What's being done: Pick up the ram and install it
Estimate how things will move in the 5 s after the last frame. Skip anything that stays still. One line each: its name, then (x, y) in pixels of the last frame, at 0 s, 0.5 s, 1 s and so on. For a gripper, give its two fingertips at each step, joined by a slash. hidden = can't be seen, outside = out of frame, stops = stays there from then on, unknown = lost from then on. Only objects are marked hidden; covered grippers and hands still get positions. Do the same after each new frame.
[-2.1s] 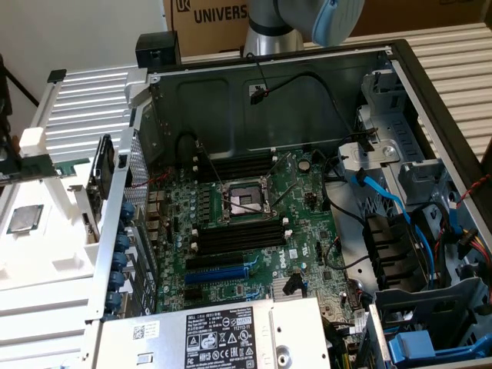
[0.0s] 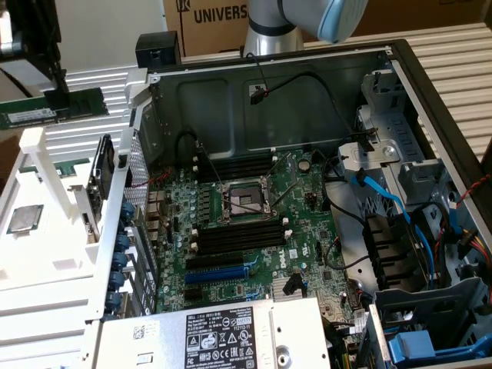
green RAM stick: (49, 110) (67, 100) (85, 93) (103, 88) (124, 84) (148, 81) (174, 77) (192, 76) (200, 80) (208, 84) (216, 88)
black robot gripper: (58, 109)/(60, 105) (80, 100)/(81, 96) (99, 93)/(100, 89) (118, 88)/(119, 83) (137, 84)/(138, 80) (162, 83)/(163, 78) (189, 81)/(189, 76) (208, 81)/(208, 77) (216, 85)/(216, 80) (224, 89)/(223, 84) (231, 92)/(231, 88)

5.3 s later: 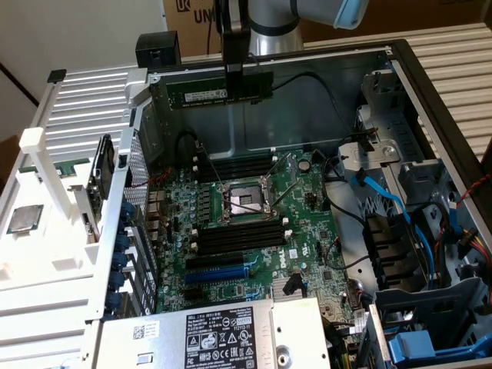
green RAM stick: (221, 91) (222, 99) (224, 108) (227, 119) (229, 128) (232, 135) (234, 141) (234, 145) (235, 150) (235, 155) (236, 160)
black robot gripper: (236, 95)/(235, 90) (237, 103)/(236, 98) (238, 112)/(238, 107) (241, 122)/(240, 117) (243, 130)/(242, 126) (245, 138)/(245, 133) (248, 144)/(247, 140) (248, 148)/(247, 143) (249, 152)/(248, 148) (249, 157)/(248, 152) (250, 162)/(249, 157)

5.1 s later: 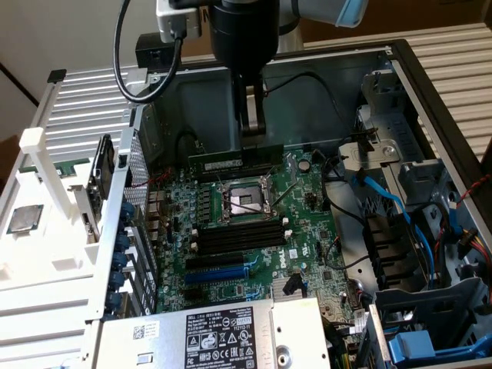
green RAM stick: (236, 161) (237, 166) (238, 171) (239, 175) (240, 179) (240, 183) (241, 188) (241, 194) (241, 200) (241, 204) (241, 208)
black robot gripper: (250, 163)/(249, 158) (251, 168)/(250, 164) (252, 174)/(251, 169) (253, 178)/(252, 174) (253, 182)/(253, 177) (254, 186)/(253, 181) (254, 191)/(254, 186) (255, 197)/(254, 192) (255, 203)/(254, 198) (255, 207)/(254, 202) (255, 210)/(254, 206)

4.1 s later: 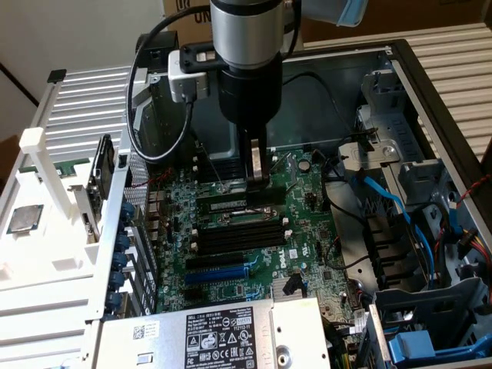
green RAM stick: (241, 201) (241, 205) (241, 209) (241, 212) (241, 216) (241, 219) (241, 222) (241, 225) stops
black robot gripper: (255, 204)/(254, 199) (255, 207)/(254, 203) (255, 211)/(254, 206) (255, 215)/(254, 210) (255, 218)/(254, 214) (255, 221)/(254, 216) (254, 224)/(254, 220) (254, 227)/(253, 223) stops

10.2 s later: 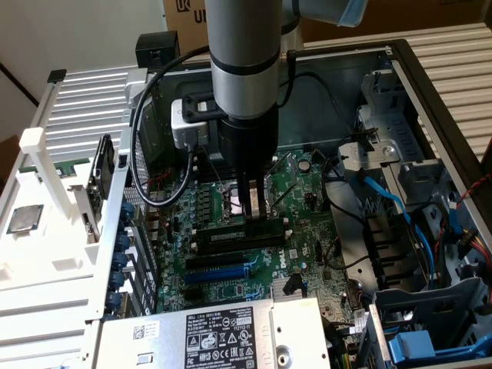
black robot gripper: (253, 236)/(252, 231) (253, 236)/(252, 232) (253, 237)/(252, 232) (253, 238)/(252, 233) (253, 238)/(252, 233) (253, 239)/(252, 232) (254, 241)/(252, 230) (253, 240)/(252, 229) (252, 238)/(251, 226) (251, 234)/(250, 223) (251, 233)/(250, 222)

